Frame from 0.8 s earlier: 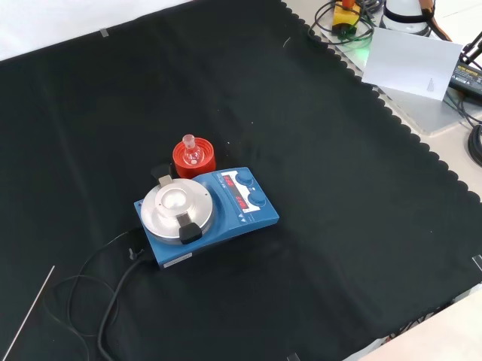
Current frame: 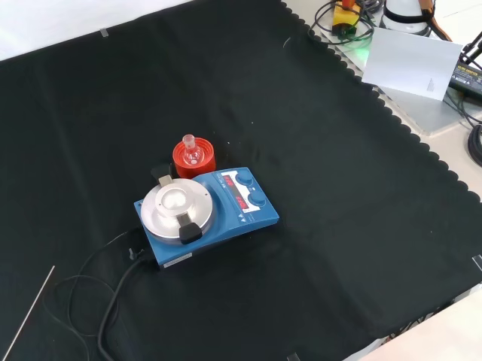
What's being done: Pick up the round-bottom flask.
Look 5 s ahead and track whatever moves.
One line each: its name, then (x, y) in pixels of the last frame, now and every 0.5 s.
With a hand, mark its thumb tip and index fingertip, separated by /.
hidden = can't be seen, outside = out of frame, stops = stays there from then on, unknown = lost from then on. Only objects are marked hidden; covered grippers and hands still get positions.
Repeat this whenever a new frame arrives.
white robot hand: outside outside outside outside (200, 56)/(161, 50) (196, 82)/(158, 78) (194, 105)/(157, 103) (200, 118)/(163, 119) (202, 125)/(167, 126) (202, 129)/(169, 130) (203, 133)/(172, 134)

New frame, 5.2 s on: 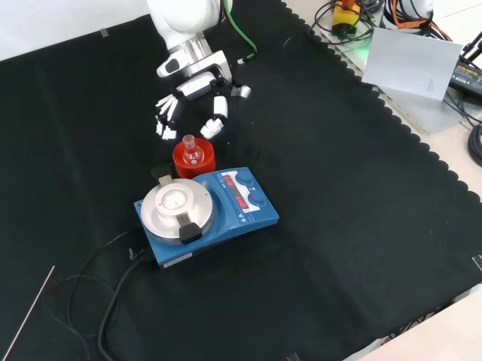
clear glass round-bottom flask: (192, 151) (192, 151) (192, 151) (192, 151) (192, 151) (192, 151) (191, 151) (191, 151) (191, 152) (191, 141) (191, 131)
white robot hand: (203, 135)/(172, 136) (203, 140)/(175, 139) (203, 141)/(176, 140) (203, 142)/(176, 141) (203, 144)/(177, 143) (200, 144)/(179, 144) (196, 142)/(178, 141) (196, 145)/(179, 144) (196, 146)/(182, 143) (197, 136)/(182, 132) (198, 126)/(182, 120)

